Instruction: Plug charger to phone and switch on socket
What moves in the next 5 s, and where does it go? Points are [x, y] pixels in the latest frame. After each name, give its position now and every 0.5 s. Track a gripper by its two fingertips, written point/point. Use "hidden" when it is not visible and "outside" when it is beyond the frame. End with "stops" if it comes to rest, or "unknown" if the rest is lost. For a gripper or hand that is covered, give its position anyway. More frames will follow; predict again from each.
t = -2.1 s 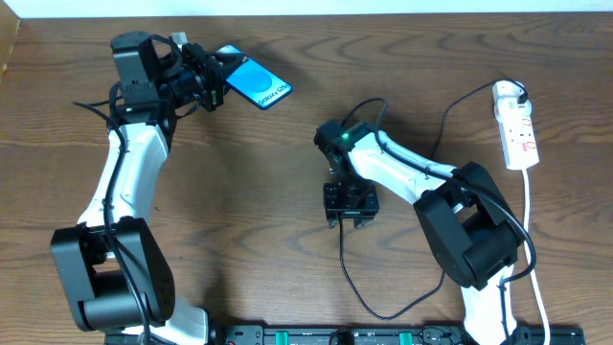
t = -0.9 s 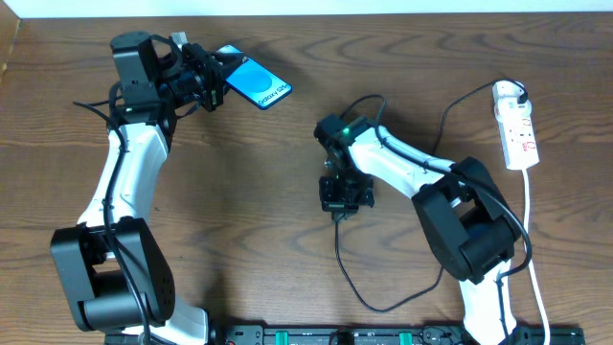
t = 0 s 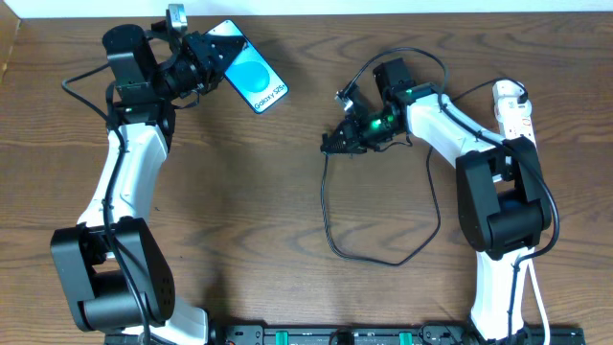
blue-screen smartphone: [246, 66] [249, 73] [254, 74] [261, 74] [262, 79] stops
black charger cable: [406, 178] [401, 174] [397, 173] [392, 172] [389, 169] [386, 170] stops
robot's left gripper: [243, 42]/[244, 41] [251, 48]/[251, 47] [260, 46]/[260, 46] [270, 48]/[270, 48] [268, 56]/[268, 55] [267, 54]/[267, 53] [268, 54]/[268, 54] [271, 56]/[272, 55] stops
robot's right gripper: [322, 149]/[322, 149] [313, 143]/[313, 143] [308, 142]/[308, 142] [298, 149]/[298, 149] [294, 140]/[294, 140] [287, 147]/[287, 147] [286, 147]/[286, 147] stops

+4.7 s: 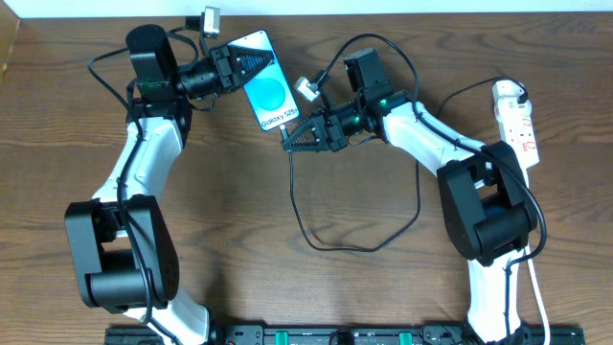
blue-screen smartphone: [263, 80] [266, 82] [266, 83] [262, 86] [262, 87] [283, 109] [321, 143] [333, 151] stops
black charger cable: [383, 170] [383, 170] [382, 171] [381, 171] [382, 172] [388, 181] [404, 198] [410, 203] stops
robot's left gripper: [272, 57]/[272, 57] [275, 59]/[275, 59] [281, 62]/[281, 62] [271, 62]/[272, 62] [268, 62]/[269, 61] [297, 90]/[297, 89] [335, 129]/[335, 129] [347, 138]/[349, 138] [341, 144]/[343, 143] [339, 143]/[352, 136] [337, 140]/[357, 129]
robot's right gripper: [283, 145]/[283, 145] [282, 144]/[282, 144] [282, 145]/[280, 143] [305, 130]/[298, 121] [335, 107]/[357, 117] [360, 76]/[396, 80] [365, 74]/[402, 79] [365, 76]/[403, 81] stops

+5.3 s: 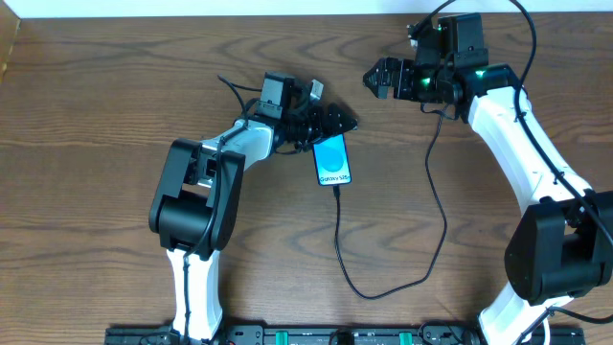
robot's left gripper: [333, 136]/[355, 126] [332, 135]/[356, 124] [331, 131]/[357, 118] [329, 128]/[356, 115] [326, 123]/[356, 111] [315, 117]/[345, 105] [297, 117]/[330, 109] [258, 116]/[300, 119] [225, 114]/[274, 118] stops
robot's right gripper: [366, 79]/[403, 84] [366, 79]/[403, 84] [366, 79]/[403, 84] [366, 80]/[403, 85] [366, 80]/[403, 86] [366, 81]/[403, 86] [367, 83]/[404, 88] [371, 83]/[410, 88] [373, 87]/[413, 93] [380, 99]/[418, 104] [461, 80]/[500, 88]

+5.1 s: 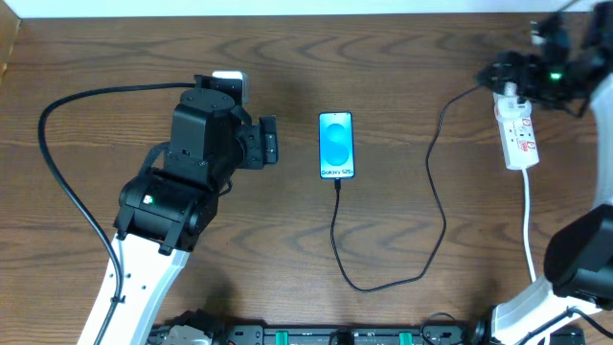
robot's right gripper: [486, 79]/[526, 91] [559, 94]/[602, 108] [528, 102]/[565, 110] [498, 111]/[531, 118] [496, 110]/[528, 117] [494, 112]/[526, 119] [493, 112]/[525, 120] [492, 111]/[523, 120] [491, 112]/[522, 120] [501, 121]/[536, 135] [526, 107]/[569, 121]

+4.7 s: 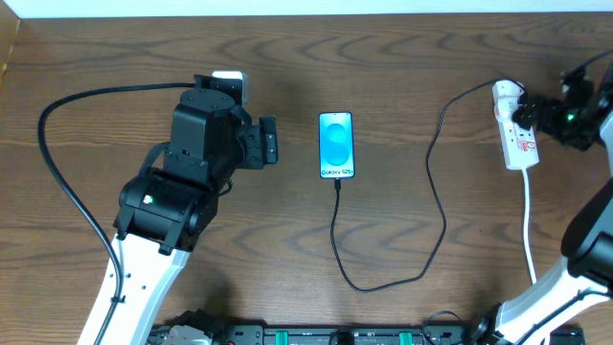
robot's left gripper: [225, 117]/[274, 120] [225, 117]/[274, 120] [225, 117]/[274, 120] [225, 117]/[274, 120] [222, 126]/[271, 130] [211, 143]/[260, 151] [194, 167]/[243, 178] [186, 184]/[234, 193] [193, 190]/[237, 198] [186, 192]/[231, 197] [186, 193]/[231, 197]
robot's right gripper: [515, 116]/[554, 130] [526, 107]/[569, 122] stops

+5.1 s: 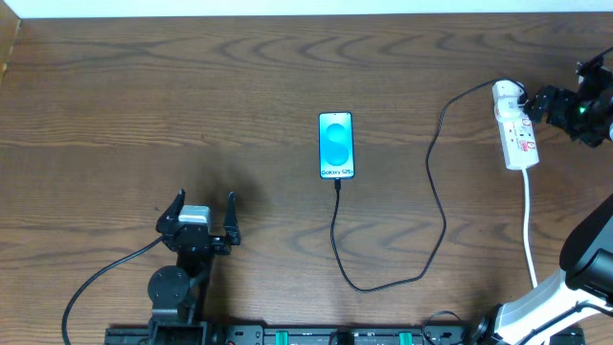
robot's right gripper: [527, 107]/[569, 123] [527, 107]/[569, 123] [527, 107]/[569, 123] [529, 108]/[572, 124] [524, 90]/[568, 103] [510, 31]/[564, 30] [492, 25]/[552, 12] [476, 72]/[537, 52] [459, 141]/[516, 124] [455, 174]/[511, 161] [451, 197]/[505, 186]

